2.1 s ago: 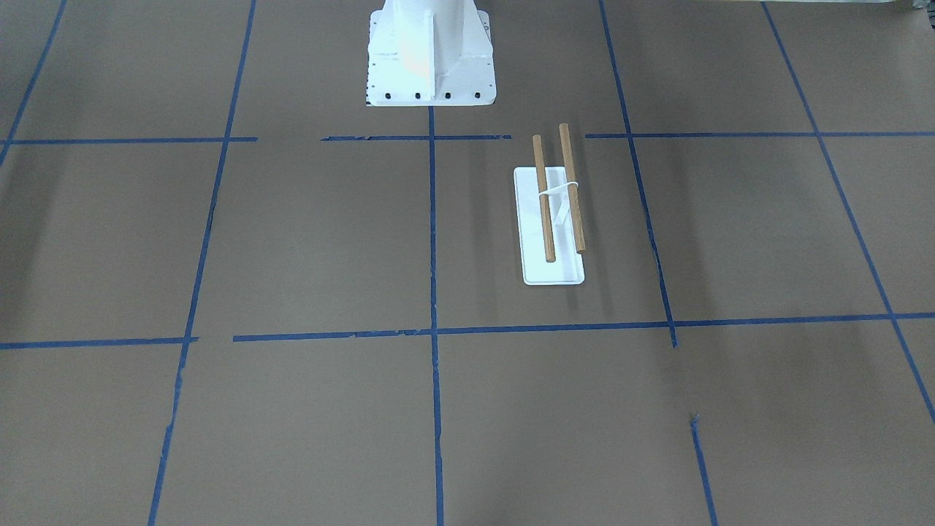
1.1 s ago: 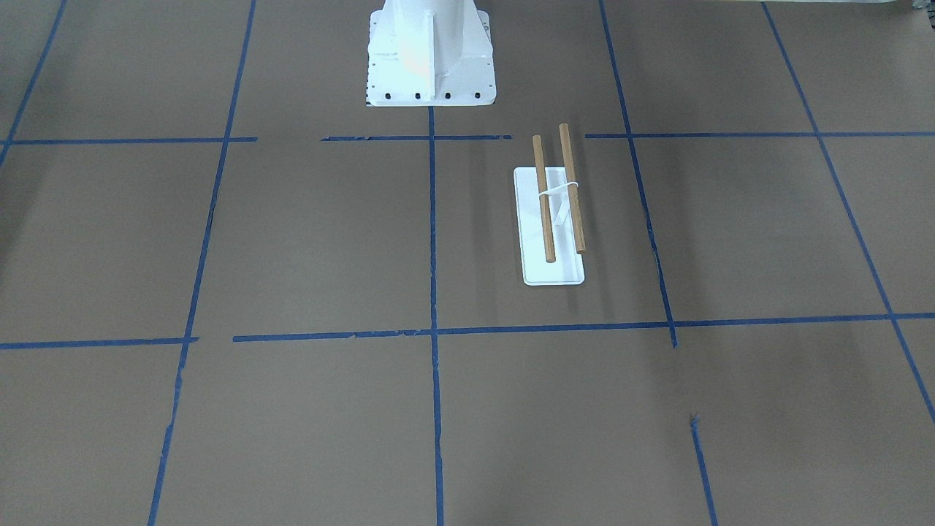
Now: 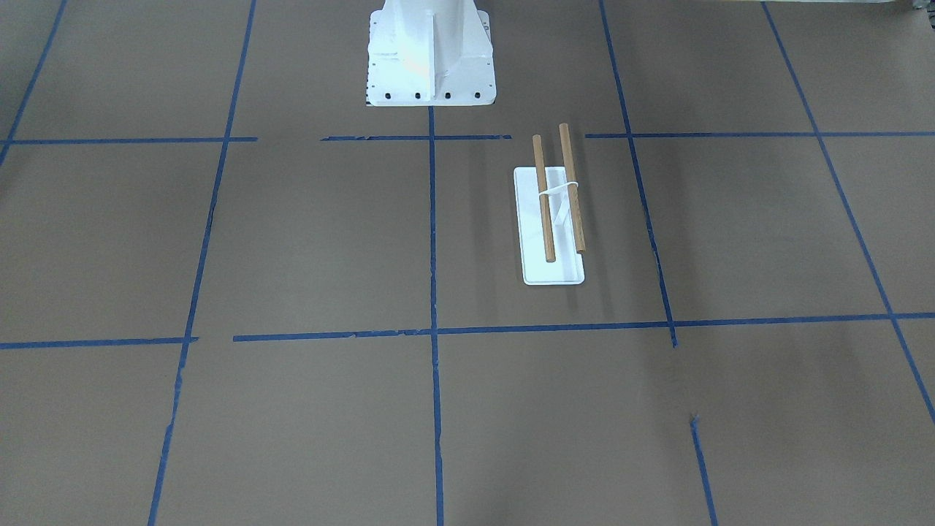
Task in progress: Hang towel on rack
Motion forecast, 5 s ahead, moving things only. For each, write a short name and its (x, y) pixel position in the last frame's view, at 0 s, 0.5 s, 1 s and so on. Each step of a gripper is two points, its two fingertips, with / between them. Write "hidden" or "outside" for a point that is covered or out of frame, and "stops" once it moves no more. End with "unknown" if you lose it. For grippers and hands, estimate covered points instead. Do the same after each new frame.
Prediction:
purple towel: hidden hidden hidden hidden hidden hidden hidden (140, 377) (284, 295) (400, 221) (431, 187)
robot's left gripper: outside outside outside outside outside outside outside outside/(920, 232) (847, 257)/(810, 248) (694, 255)/(662, 250) (561, 218)/(524, 211)
robot's right gripper: outside outside outside outside outside outside (9, 389)/outside (144, 350)/(136, 351) (295, 269)/(289, 271) (418, 190)/(412, 193) (455, 152)/(448, 155)

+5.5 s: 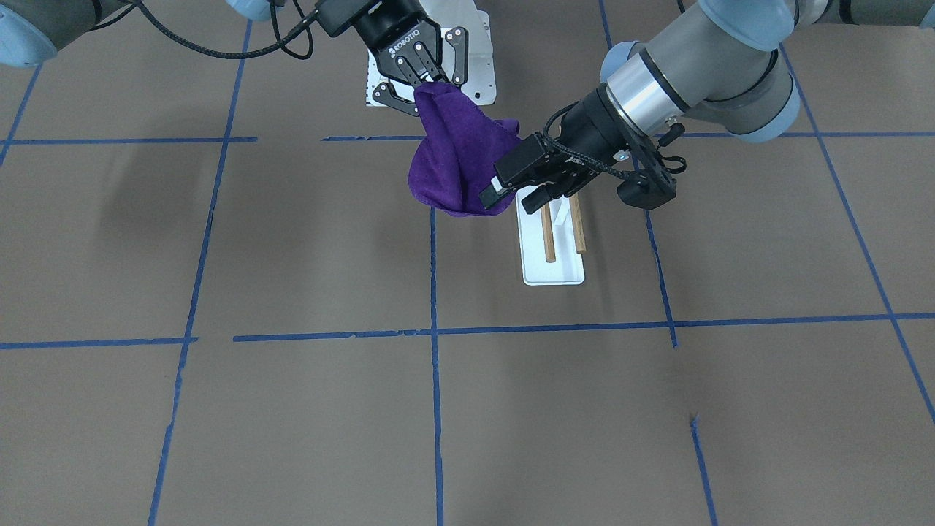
purple towel: (460, 155) (462, 150) (464, 144) (465, 146) (466, 153) (470, 164) (502, 231) (482, 209) (464, 185) (497, 181) (528, 183)
robot's left gripper: (523, 208)/(484, 202) (513, 205)/(472, 197) (503, 201)/(464, 193) (479, 192)/(472, 191) (478, 185)/(477, 185) (485, 180)/(484, 180) (487, 171)/(486, 170) (482, 149)/(481, 149) (458, 138)/(457, 137) (485, 131)/(484, 130) (560, 151)/(559, 151)
robot's right gripper: (468, 128)/(462, 133) (473, 121)/(468, 125) (475, 117)/(469, 122) (475, 116)/(469, 121) (477, 109)/(469, 115) (485, 81)/(431, 123) (424, 97)/(360, 135) (282, 157)/(207, 188) (144, 202)/(53, 221) outside outside

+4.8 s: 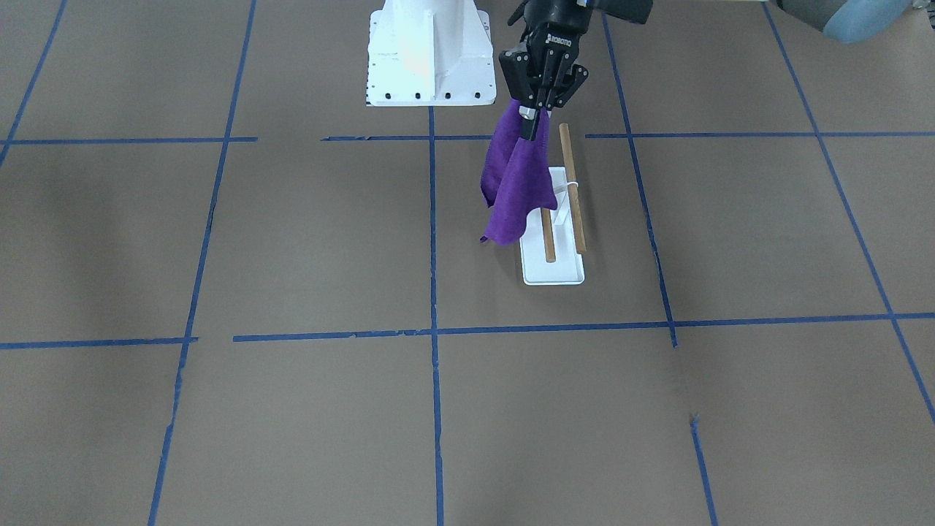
purple towel: (517, 178) (543, 190) (568, 202) (589, 210) (594, 210) (586, 215) (577, 219) (569, 221) (561, 224) stops
robot's left gripper: (528, 140)/(527, 139) (613, 167)/(612, 167) (668, 189)/(667, 189) (686, 194)/(657, 204) (682, 183)/(628, 196) (672, 182)/(618, 194) (640, 166)/(588, 174) (653, 162)/(598, 168) (757, 178)/(690, 180) (927, 196)/(847, 190) outside

